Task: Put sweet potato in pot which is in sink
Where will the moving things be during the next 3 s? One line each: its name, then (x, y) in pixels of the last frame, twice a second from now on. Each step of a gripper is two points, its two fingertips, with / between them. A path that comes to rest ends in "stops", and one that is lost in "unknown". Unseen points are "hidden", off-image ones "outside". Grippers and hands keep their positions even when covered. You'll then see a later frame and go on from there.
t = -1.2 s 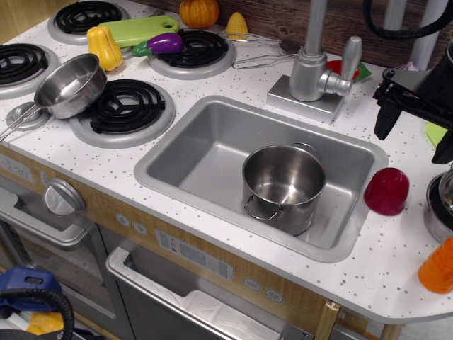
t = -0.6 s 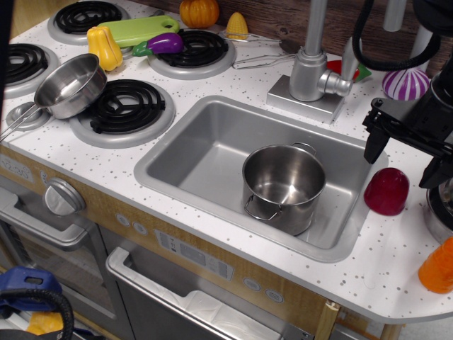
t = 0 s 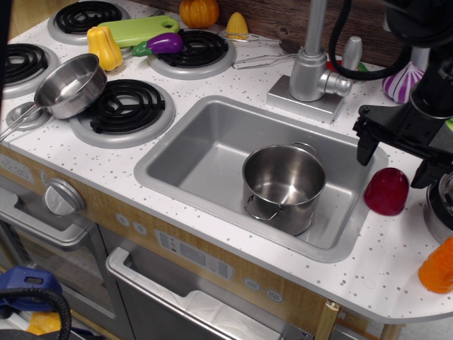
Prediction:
dark red toy sweet potato: (386, 191) (383, 189) (368, 179) (353, 169) (329, 142) (286, 149) (275, 198)
black robot gripper: (362, 164)/(416, 188) (355, 175)/(408, 198) (343, 170)/(390, 192) (330, 165)/(373, 185) (306, 139)/(347, 162) (268, 130)/(307, 153) (268, 130)/(309, 154)

